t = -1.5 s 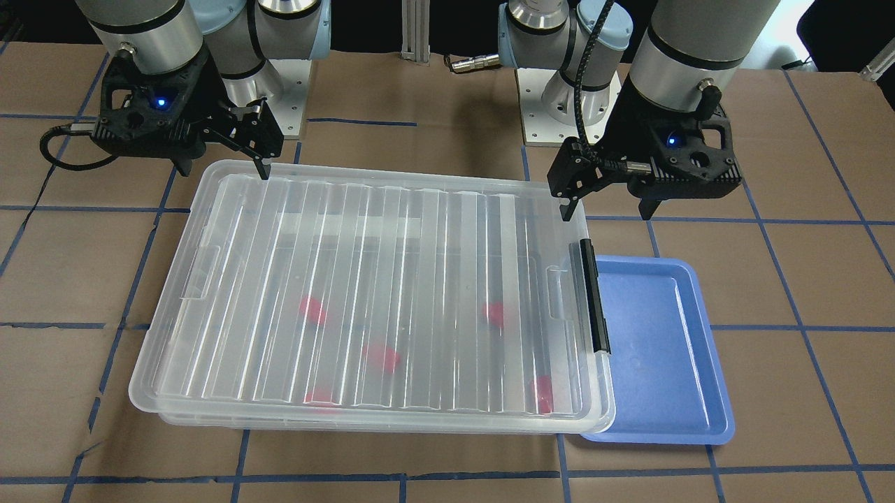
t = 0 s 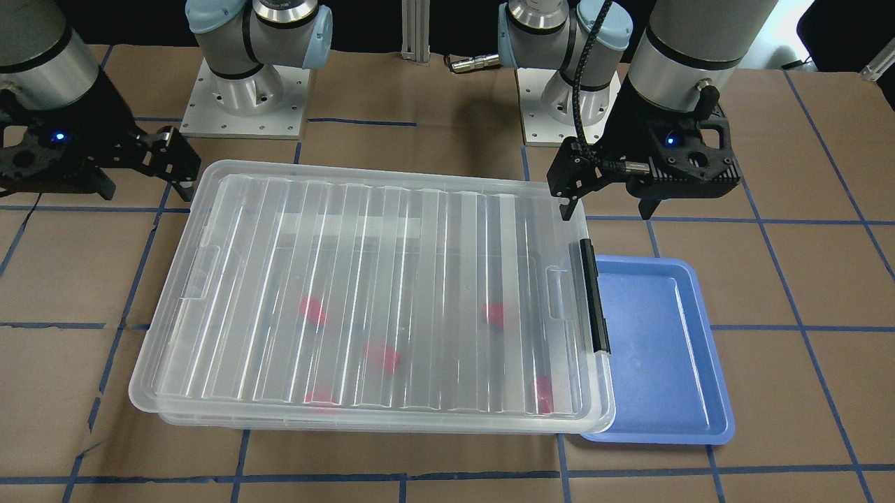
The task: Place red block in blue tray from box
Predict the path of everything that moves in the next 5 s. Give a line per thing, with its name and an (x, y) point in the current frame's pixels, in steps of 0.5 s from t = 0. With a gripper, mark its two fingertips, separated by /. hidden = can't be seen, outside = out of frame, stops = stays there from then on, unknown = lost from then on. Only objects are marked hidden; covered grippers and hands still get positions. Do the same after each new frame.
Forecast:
clear ribbed plastic lid: (382, 291) (382, 291) (382, 291) (382, 291) (376, 291) (349, 290) (313, 289) (276, 288) (245, 287) (218, 285) (204, 284)
robot's left gripper: (639, 215)/(567, 215) (639, 215)/(567, 215) (638, 215)/(566, 215) (638, 215)/(566, 215) (639, 215)/(567, 215) (639, 215)/(567, 216) (639, 219)/(566, 211) (639, 225)/(568, 201) (617, 232)/(562, 189) (587, 246)/(559, 192) (547, 259)/(539, 206)
robot's right gripper: (190, 195)/(118, 193) (184, 228)/(119, 225) (199, 243)/(139, 240) (199, 245)/(139, 241) (191, 245)/(131, 243) (168, 245)/(106, 245) (135, 246)/(72, 246) (98, 243)/(33, 244) (55, 234)/outside (26, 227)/outside (17, 219)/outside

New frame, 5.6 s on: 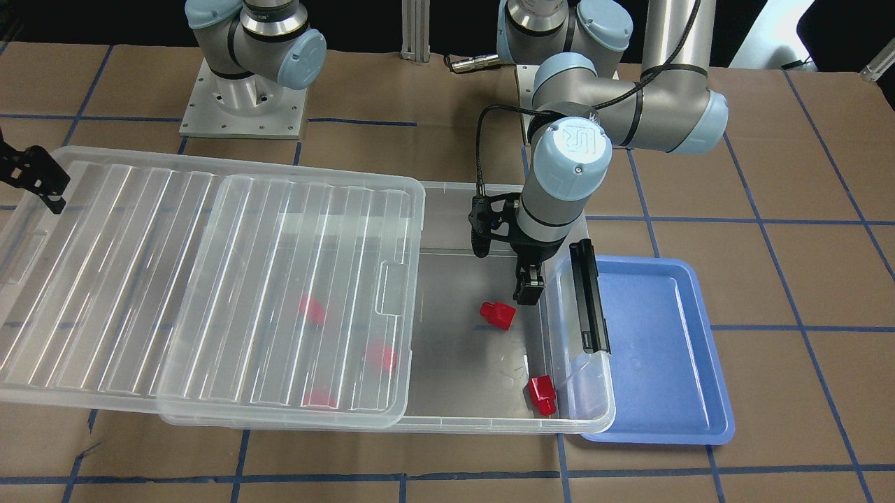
red block: (496, 314) (496, 314) (496, 314) (502, 304) (508, 294) (524, 285) (573, 279) (623, 273) (640, 283) (630, 305) (635, 306)
robot's left gripper: (518, 297)/(516, 249) (499, 317)/(502, 271) (493, 323)/(499, 279) (492, 317)/(497, 287) (496, 309)/(499, 292) (510, 289)/(512, 270) (581, 266)/(579, 246) (645, 274)/(643, 254) (632, 300)/(630, 282) (624, 318)/(622, 300) (624, 320)/(622, 302)
robot's right gripper: (59, 209)/outside (131, 182)/(60, 172) (222, 170)/(149, 161) (259, 164)/(185, 158) (264, 168)/(190, 162) (262, 171)/(189, 165) (232, 179)/(157, 173) (79, 196)/(3, 191) outside outside outside

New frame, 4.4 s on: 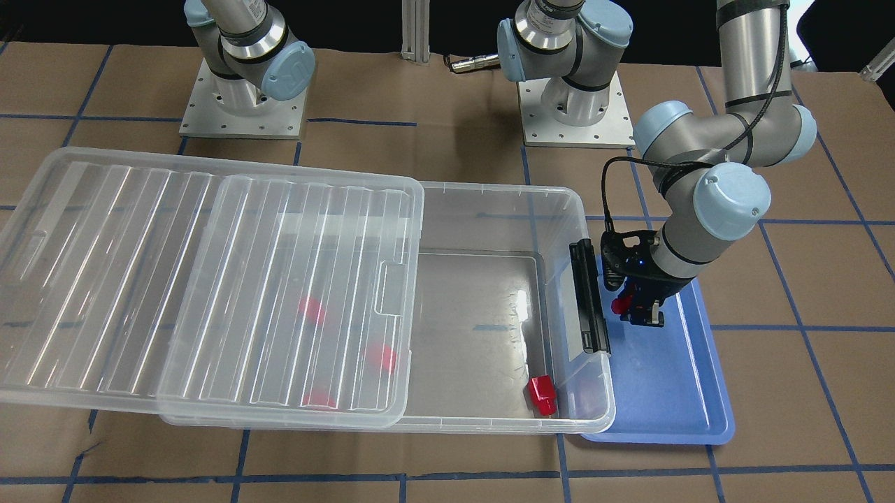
clear ribbed plastic lid: (204, 284) (204, 284) (204, 284) (222, 285) (241, 286) (264, 288) (288, 290) (318, 291) (345, 292) (360, 292) (375, 292)
red block: (629, 305) (634, 306) (639, 307) (638, 315) (638, 322) stops
robot's left gripper: (624, 317)/(622, 299) (624, 320)/(622, 302) (631, 321)/(628, 303) (639, 326)/(635, 308) (640, 335)/(634, 305) (653, 330)/(640, 281) (660, 282)/(643, 228) (630, 232)/(606, 174) (595, 216)/(558, 163) (605, 208)/(548, 170) (612, 207)/(543, 192)
robot's right gripper: outside outside outside (21, 233)/outside (43, 237)/outside (68, 237)/(11, 231) (91, 242)/(35, 235) (118, 244)/(61, 237) (147, 245)/(91, 239) (165, 243)/(110, 238) (179, 244)/(122, 240)

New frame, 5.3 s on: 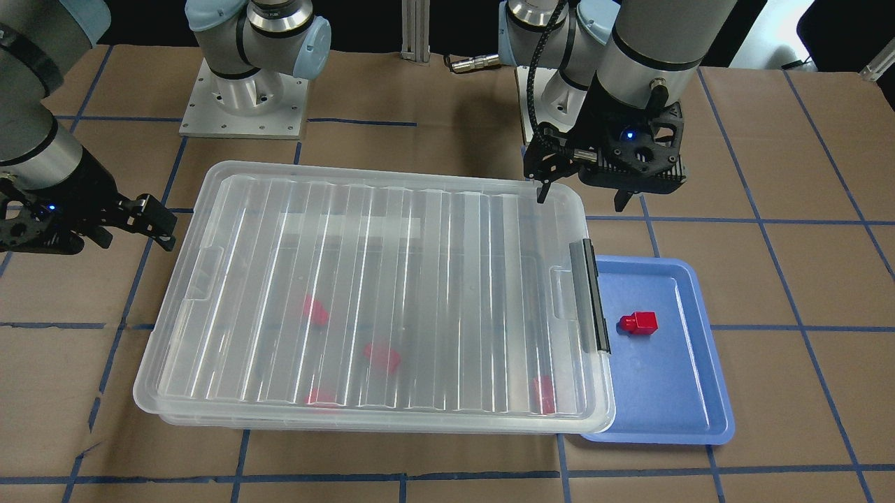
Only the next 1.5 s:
robot's right gripper: (169, 245)/(110, 242) (168, 212)/(101, 211) (230, 170)/(158, 167) (252, 171)/(179, 165)

